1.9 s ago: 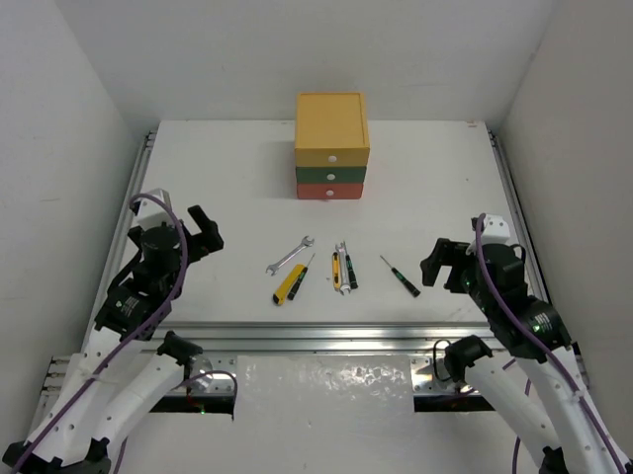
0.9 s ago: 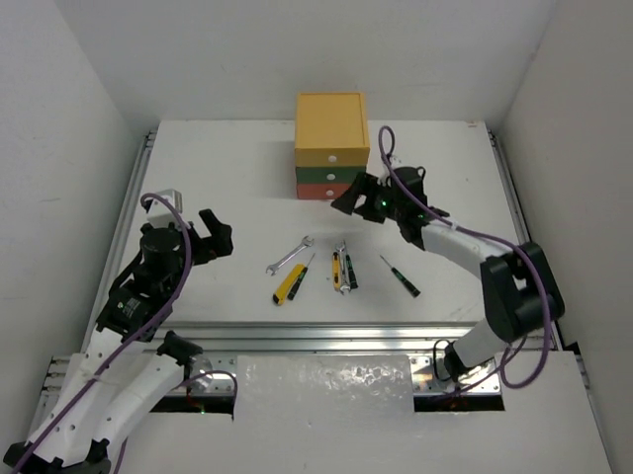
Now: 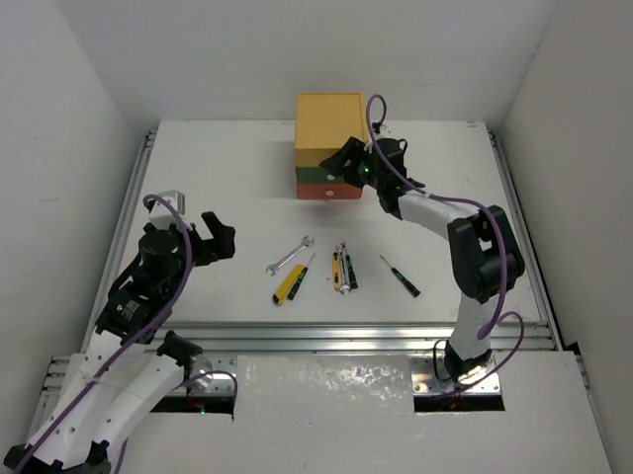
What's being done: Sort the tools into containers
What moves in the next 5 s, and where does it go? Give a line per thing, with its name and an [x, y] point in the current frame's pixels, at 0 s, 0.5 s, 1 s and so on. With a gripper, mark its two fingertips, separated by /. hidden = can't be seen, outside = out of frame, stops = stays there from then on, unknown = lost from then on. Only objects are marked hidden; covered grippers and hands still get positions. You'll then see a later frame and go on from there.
yellow drawer: [332, 155] [332, 155] [332, 155] [332, 155] [332, 155] [331, 154] [332, 158] [334, 169] stops
robot's right gripper: [323, 163]/[336, 170] [327, 160]/[334, 164] [325, 163]/[327, 164] [322, 163]/[334, 170] [322, 155]/[334, 161] [328, 157]/[332, 159] [329, 162]/[333, 164] [332, 181]/[336, 182] [329, 188]/[341, 194] [340, 212]/[358, 216] [342, 260]/[352, 258]

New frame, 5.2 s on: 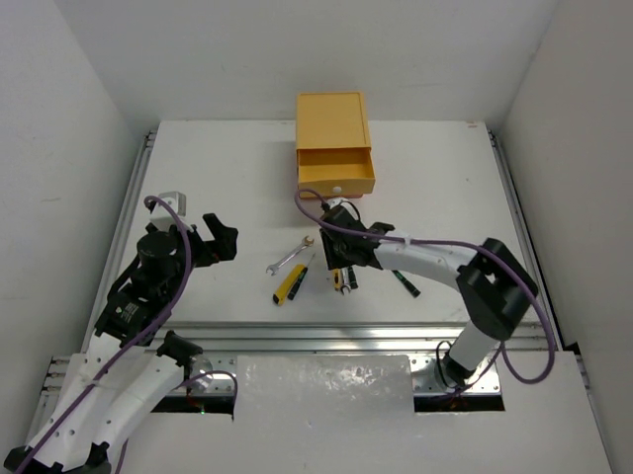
slim yellow utility knife: [336, 271] [336, 271] [336, 271] [335, 269] hidden hidden hidden [321, 174] stops
robot's left gripper: [201, 235]/[236, 230] [201, 235]/[236, 230] [200, 235]/[236, 230] [200, 235]/[236, 230] [200, 235]/[236, 230] [200, 235]/[235, 230] [201, 235]/[236, 231] [201, 235]/[236, 231] [187, 236]/[223, 227] stops
robot's right gripper: [331, 261]/[341, 258] [329, 264]/[339, 262] [330, 266]/[338, 265] [333, 267]/[333, 267] [312, 206]/[312, 206] [317, 134]/[318, 134] [324, 146]/[330, 141] [304, 158]/[324, 140] [292, 267]/[317, 260] [272, 283]/[292, 279] [272, 287]/[291, 284]

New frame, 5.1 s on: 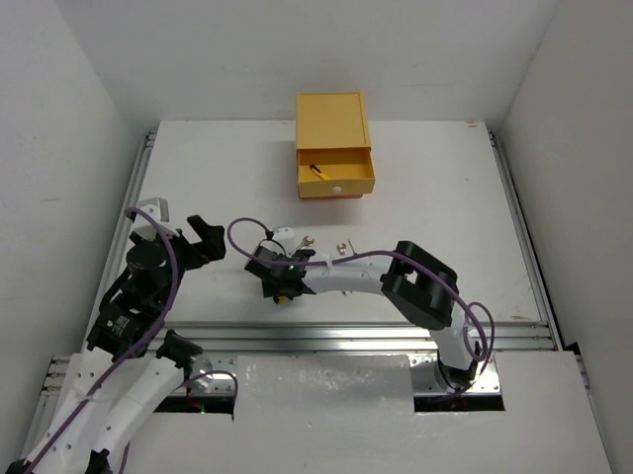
wide yellow utility knife: [289, 284] [289, 284] [289, 283] [293, 264] [297, 229] hidden hidden hidden hidden hidden hidden
black and green screwdriver: [301, 278] [304, 278] [317, 276] [327, 273] stops
robot's right gripper: [272, 287]/[291, 284] [276, 289]/[293, 286] [281, 284]/[287, 284] [290, 281]/[296, 281] [314, 175]/[319, 177] [331, 134]/[335, 139] [335, 140]/[339, 146] [327, 139]/[340, 154] [339, 179]/[342, 180] [332, 207]/[346, 206] [322, 187]/[336, 186]

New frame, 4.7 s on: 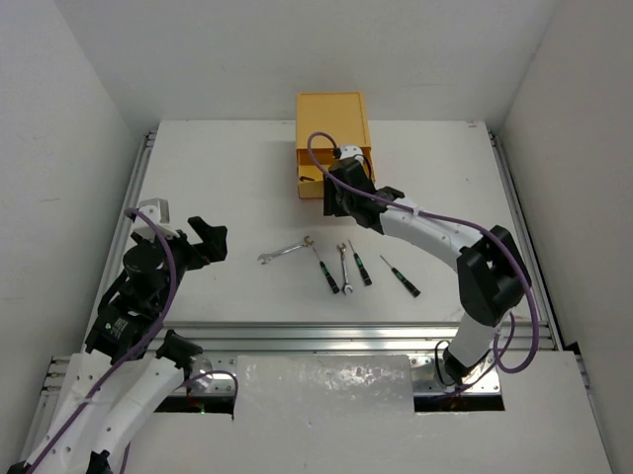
yellow drawer: [335, 174] [332, 166] [329, 157] [330, 152] stops
robot's right gripper: [327, 203]/[341, 202] [322, 182]/[335, 182] [319, 166]/[332, 165] [326, 160]/[339, 158] [327, 177]/[346, 175] [327, 181]/[339, 180] [328, 174]/[335, 174] [330, 174]/[335, 174] [341, 193]/[342, 193] [329, 181]/[338, 182] [332, 180]/[342, 180]

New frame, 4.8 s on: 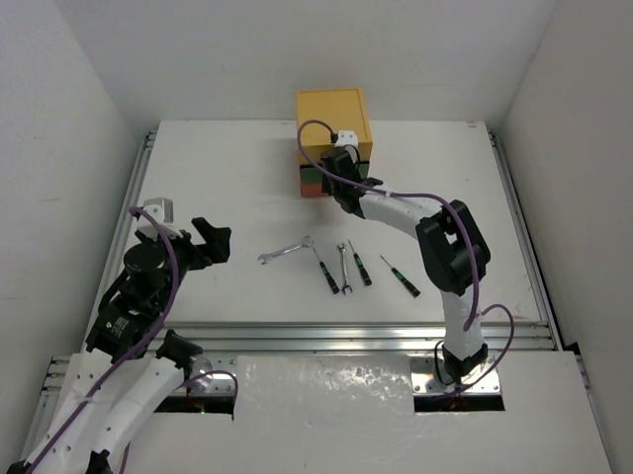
green drawer: [334, 173] [334, 172] [334, 172] [335, 175] [335, 181] stops
black and green screwdriver: [327, 273] [327, 273] [327, 273] [327, 273] [327, 273] [327, 273] [327, 273] [327, 273] [323, 264] [325, 239] [342, 189]
robot's right gripper: [330, 178]/[339, 179] [332, 176]/[340, 176] [333, 175]/[338, 175] [332, 183]/[337, 183] [335, 200]/[340, 199] [329, 204]/[341, 203] [335, 212]/[357, 211] [320, 264]/[333, 258] [322, 274]/[324, 273] [319, 239]/[319, 239] [349, 182]/[349, 182]

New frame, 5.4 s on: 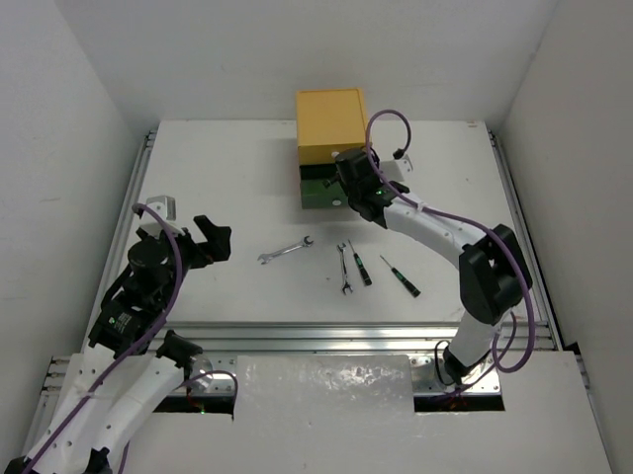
black and green screwdriver: [342, 176] [344, 189] stops
black and green screwdriver: [361, 265] [361, 265] [361, 265] [361, 265] [361, 265] [361, 265] hidden hidden hidden [339, 188] [339, 188]
robot's left gripper: [194, 234]/[229, 228] [196, 234]/[232, 229] [316, 253]/[350, 249] [358, 259]/[386, 254] [357, 269]/[373, 267] [365, 272]/[370, 271] [362, 261]/[365, 262] [332, 198]/[334, 200] [341, 169]/[342, 171] [330, 172]/[335, 182] [301, 123]/[333, 148]
robot's right gripper: [346, 169]/[348, 172] [342, 156]/[355, 171] [405, 214]/[438, 225] [425, 243]/[461, 251] [430, 245]/[466, 251] [433, 245]/[470, 252] [431, 243]/[468, 249] [425, 239]/[461, 244] [393, 268]/[428, 264] [392, 278]/[426, 273] [394, 291]/[420, 283]

